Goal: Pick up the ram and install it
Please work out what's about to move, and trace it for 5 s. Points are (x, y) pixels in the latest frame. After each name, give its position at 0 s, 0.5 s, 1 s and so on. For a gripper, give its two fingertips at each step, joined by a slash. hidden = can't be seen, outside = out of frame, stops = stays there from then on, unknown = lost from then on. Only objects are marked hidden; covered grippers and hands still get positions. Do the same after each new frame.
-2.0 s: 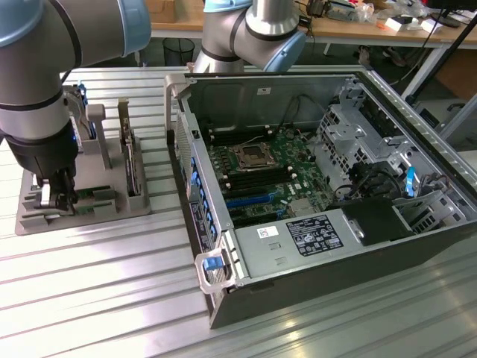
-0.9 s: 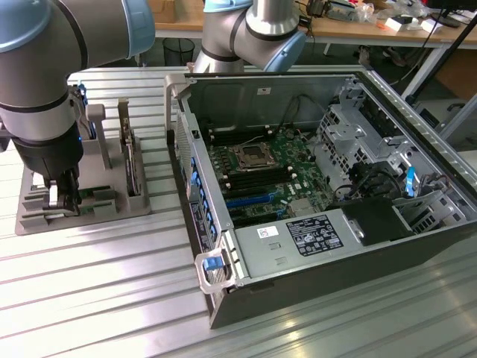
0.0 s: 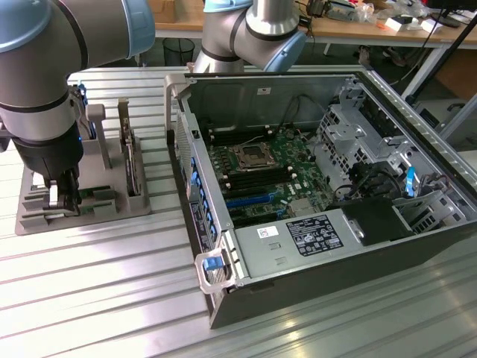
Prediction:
green RAM stick: (68, 211) (68, 210) (67, 210) (67, 208) (65, 205) (63, 202) (62, 199) (59, 196) (58, 194) (57, 191) (56, 189)
gripper: (74, 204)/(73, 214) (74, 207)/(73, 210) (73, 208)/(73, 210) (73, 206)/(72, 207) (71, 202)/(71, 203) (70, 199)/(69, 201) (68, 195)/(68, 197) (66, 192)/(66, 194) (65, 190)/(65, 191) (64, 187)/(64, 189) (63, 185)/(63, 186)

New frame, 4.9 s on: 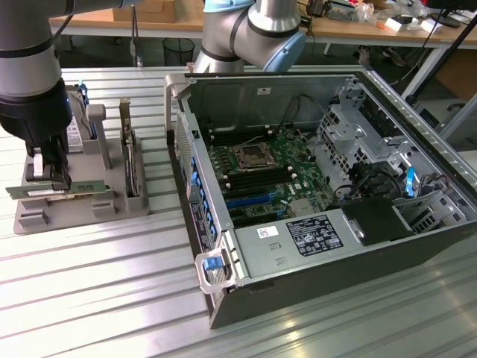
green RAM stick: (56, 189) (54, 186) (52, 183) (50, 179) (48, 176) (46, 172) (44, 168) (42, 164) (41, 160) (38, 155) (35, 149)
gripper: (63, 185)/(63, 187) (61, 181)/(61, 183) (60, 178)/(60, 179) (59, 174)/(58, 176) (57, 171)/(57, 173) (56, 167)/(55, 169) (54, 164)/(54, 166) (53, 160)/(52, 162) (51, 156)/(50, 157) (48, 149)/(48, 151) (46, 143)/(45, 145)

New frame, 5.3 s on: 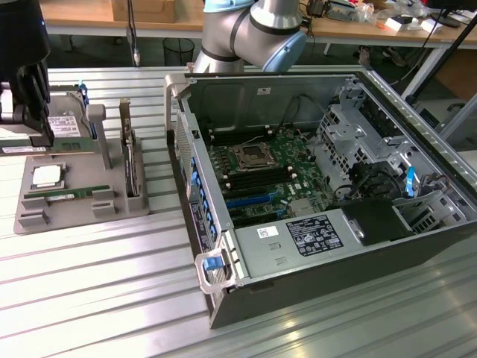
green RAM stick: (34, 146) (31, 141) (28, 135) (25, 128) (22, 123) (20, 118) (20, 116) (23, 116) (34, 116) (47, 115) (58, 114)
gripper: (44, 141)/(44, 142) (42, 135)/(42, 137) (39, 128)/(39, 130) (37, 123)/(36, 125) (34, 116)/(34, 118) (32, 111)/(31, 112) (31, 111)/(31, 112) (35, 110)/(34, 112) (45, 110)/(44, 111) (58, 109)/(57, 111) (67, 109)/(67, 110)

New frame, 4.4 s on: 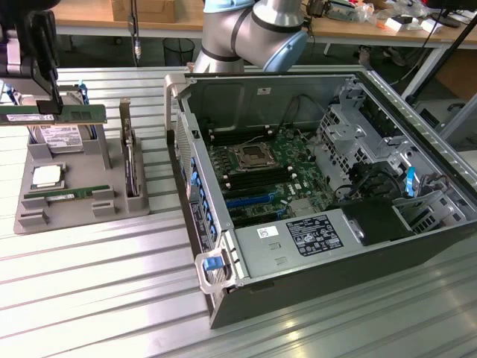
green RAM stick: (45, 115) (55, 114) (66, 113) (77, 113) (87, 112) (98, 111) (110, 111) (121, 110) (137, 109) (152, 108) (171, 107)
gripper: (54, 109)/(54, 111) (66, 109)/(66, 110) (76, 108)/(76, 110) (88, 108)/(88, 109) (99, 107)/(99, 108) (108, 106)/(108, 108) (121, 106)/(121, 107) (133, 105)/(133, 107) (146, 104)/(146, 106) (159, 104)/(159, 105) (178, 103)/(178, 104)

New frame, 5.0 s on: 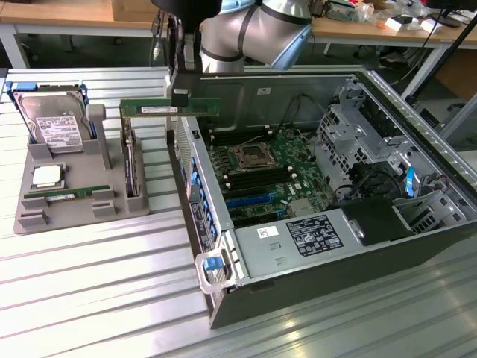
green RAM stick: (171, 107) (185, 107) (198, 106) (208, 105) (218, 105) (227, 104) (237, 104) (248, 103) (258, 103) (268, 102) (279, 102)
gripper: (178, 103)/(178, 104) (192, 102)/(192, 103) (207, 101)/(207, 102) (216, 100)/(216, 102) (227, 100)/(227, 101) (235, 99)/(236, 101) (244, 99)/(245, 100) (257, 98)/(258, 99) (270, 98)/(271, 99) (279, 97)/(280, 98) (289, 97)/(289, 98)

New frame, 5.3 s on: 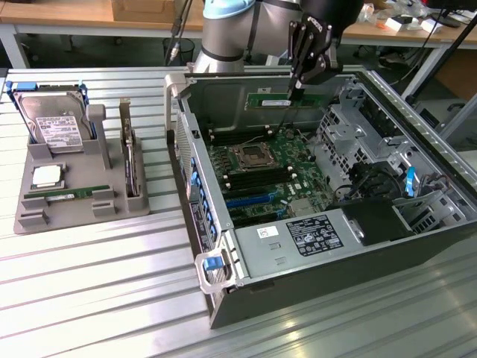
green RAM stick: (285, 101) (291, 101) (293, 101) (293, 101) (293, 103) (294, 106) (294, 108) (295, 109) (296, 111) stops
gripper: (293, 96)/(294, 98) (299, 96)/(300, 97) (300, 96)/(300, 97) (300, 96)/(300, 97) (299, 99)/(299, 100) (301, 102)/(301, 103) (302, 104)/(303, 105) (303, 105)/(303, 106) (303, 106)/(303, 107) stops

